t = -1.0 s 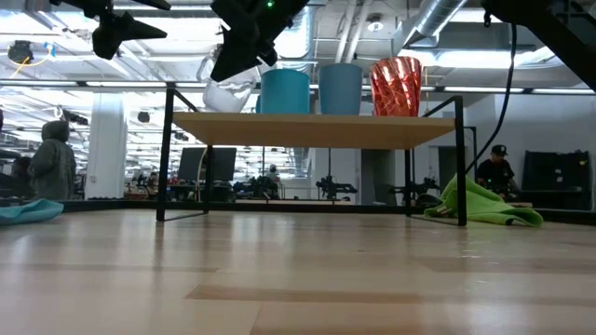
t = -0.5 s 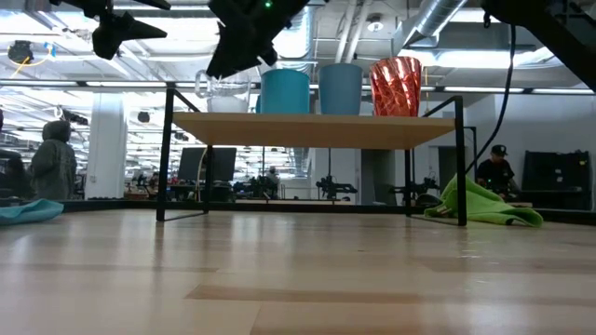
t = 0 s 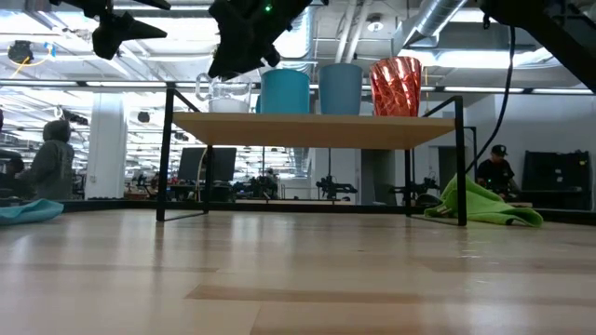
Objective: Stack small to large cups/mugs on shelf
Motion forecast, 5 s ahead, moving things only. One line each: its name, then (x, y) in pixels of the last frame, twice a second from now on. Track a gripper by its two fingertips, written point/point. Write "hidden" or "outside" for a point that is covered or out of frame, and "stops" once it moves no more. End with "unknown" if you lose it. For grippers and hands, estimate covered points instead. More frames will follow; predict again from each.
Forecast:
robot's left gripper: (165, 34)/(168, 11) (165, 34)/(168, 11) (165, 34)/(168, 11) (167, 27)/(170, 3) outside outside outside outside (147, 18)/outside (156, 51)/(150, 28) (157, 61)/(151, 41)
robot's right gripper: (210, 67)/(220, 71) (209, 66)/(219, 69) (208, 58)/(219, 62) outside/(238, 5) outside outside outside outside outside outside outside/(457, 18)

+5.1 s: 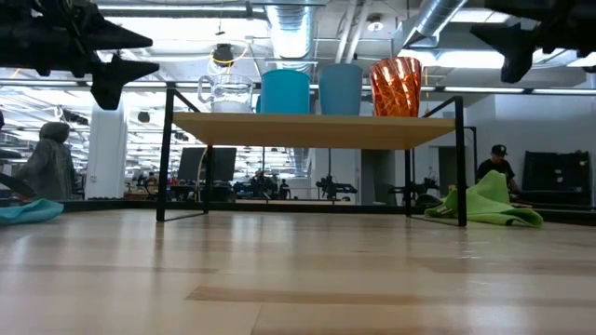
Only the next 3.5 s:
robot's left gripper: (157, 64)/(151, 44) (160, 87)/(154, 67) stops
robot's right gripper: outside/(454, 24) (457, 21)/(446, 44) (451, 42)/(442, 63) (449, 62)/(442, 82) (449, 68)/(442, 87) stops

